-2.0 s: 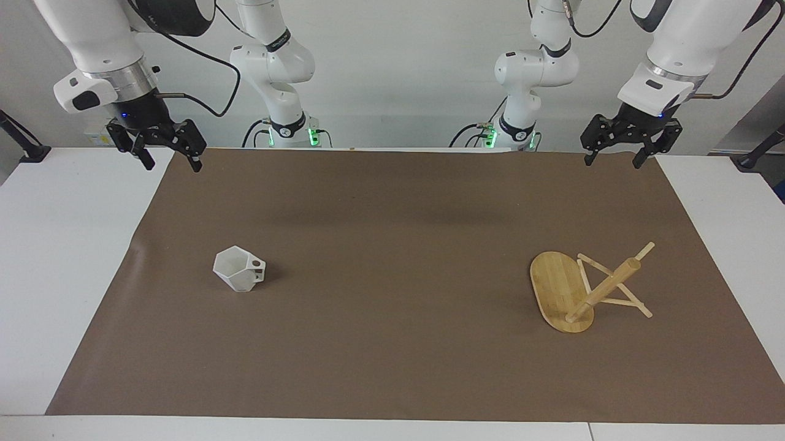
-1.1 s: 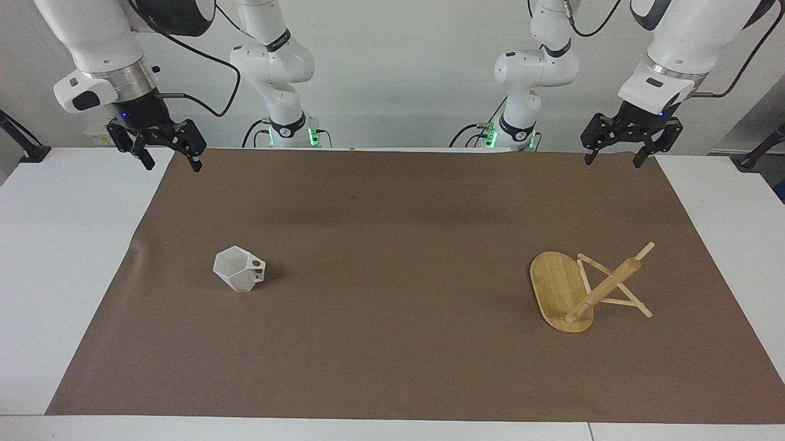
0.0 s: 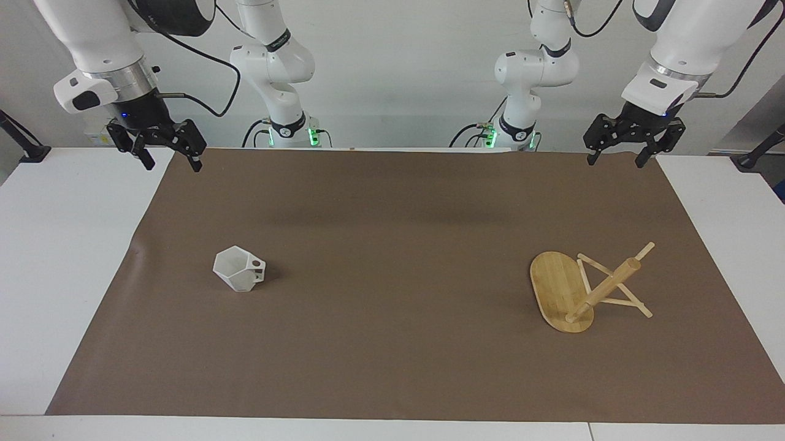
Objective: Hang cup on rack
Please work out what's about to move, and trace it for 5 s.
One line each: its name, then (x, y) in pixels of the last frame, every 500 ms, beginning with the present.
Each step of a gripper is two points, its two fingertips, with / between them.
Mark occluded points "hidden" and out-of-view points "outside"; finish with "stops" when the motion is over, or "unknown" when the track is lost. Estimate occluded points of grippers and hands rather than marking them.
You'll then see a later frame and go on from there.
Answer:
white hexagonal cup: (239, 268) (239, 268) (239, 268) (239, 268) (239, 268) (239, 268) (238, 269) (234, 269) (235, 262) (257, 239) (314, 206)
robot's left gripper: (593, 162)/(639, 163) (593, 162)/(639, 163) (593, 162)/(639, 163) (593, 162)/(639, 163) (593, 162)/(639, 163) (593, 162)/(639, 163) (593, 162)/(639, 163) (593, 161)/(638, 163) (597, 162)/(643, 163) (585, 162)/(629, 164) (554, 167)/(596, 172)
robot's right gripper: (153, 167)/(197, 169) (166, 175)/(209, 175) (181, 217)/(221, 216) (185, 259)/(224, 257) (194, 269)/(231, 267) (199, 269)/(230, 268) (213, 271)/(219, 270) (215, 270)/(216, 270) (214, 264)/(215, 264) (226, 244)/(228, 243) (289, 212)/(290, 212)

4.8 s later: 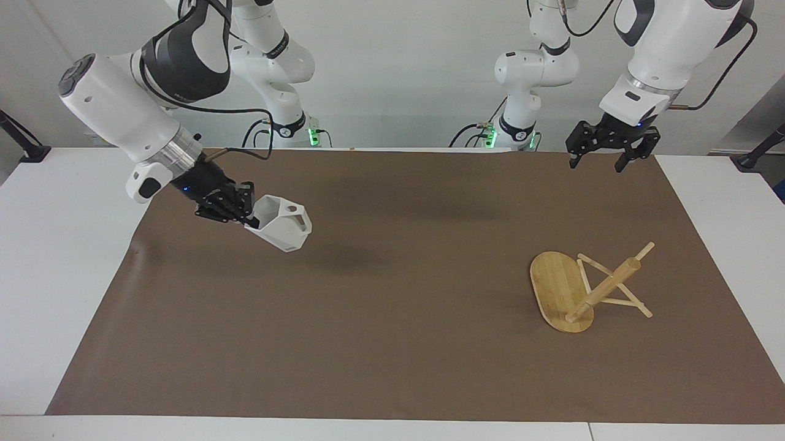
white hexagonal cup: (280, 223) (353, 186) (408, 160) (451, 149) (472, 147) stops
robot's left gripper: (575, 165)/(618, 168) (535, 167)/(574, 176) (501, 162)/(538, 182) (492, 153)/(518, 182) (494, 155)/(514, 185) (496, 166)/(516, 195) (485, 162)/(506, 192) (472, 158)/(491, 188) (475, 153)/(494, 184) stops
robot's right gripper: (255, 227)/(256, 227) (327, 199)/(328, 198) (385, 172)/(387, 171) (440, 163)/(441, 162) (450, 162)/(451, 160) stops

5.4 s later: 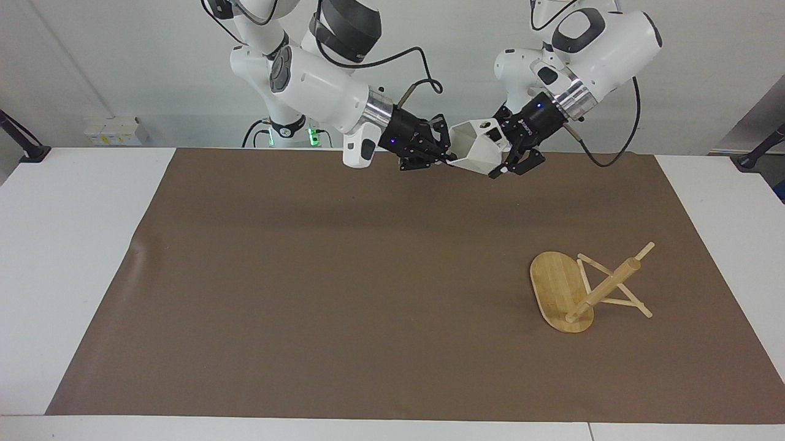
white hexagonal cup: (477, 146) (477, 146) (476, 146) (475, 146) (485, 157) (493, 176) (500, 194) (510, 226) (533, 255) (553, 262) (564, 268)
robot's left gripper: (477, 155)/(491, 176) (476, 154)/(490, 176) (474, 153)/(489, 175) (475, 153)/(490, 175) (488, 161)/(504, 182) (491, 171)/(512, 189) (502, 186)/(527, 200) (504, 216)/(531, 228) (521, 241)/(549, 250) (536, 250)/(564, 257) (540, 254)/(565, 260)
robot's right gripper: (454, 162)/(455, 161) (454, 162)/(455, 161) (452, 166)/(458, 160) (441, 172)/(465, 150) (414, 186)/(446, 157) (324, 218)/(366, 198) (219, 230)/(265, 215) (171, 224)/(222, 218) (159, 208)/(208, 206) (137, 186)/(185, 187) (141, 175)/(188, 176)

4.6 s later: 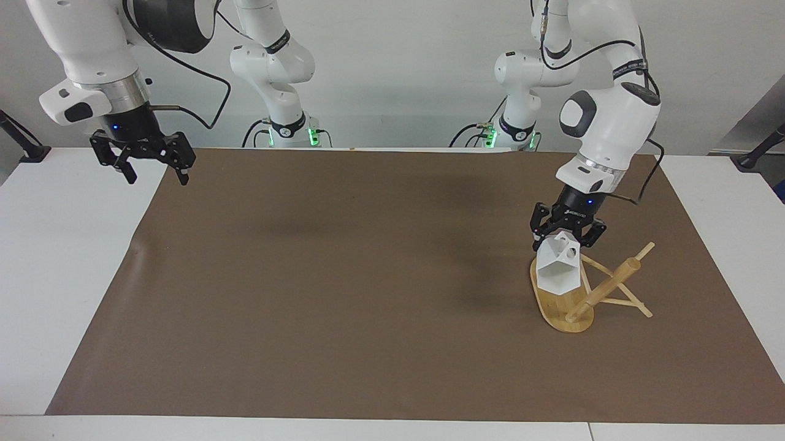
white hexagonal cup: (558, 263) (566, 270) (572, 272) (579, 274) (583, 279) stops
robot's left gripper: (538, 250)/(565, 257) (540, 256)/(564, 262) (547, 260)/(570, 263) (549, 262)/(570, 265) (553, 266)/(574, 268) (556, 261)/(589, 265) (572, 229)/(612, 234) (573, 173)/(615, 177) (588, 165)/(633, 167) stops
robot's right gripper: (135, 181)/(183, 182) (146, 175)/(193, 175) stops

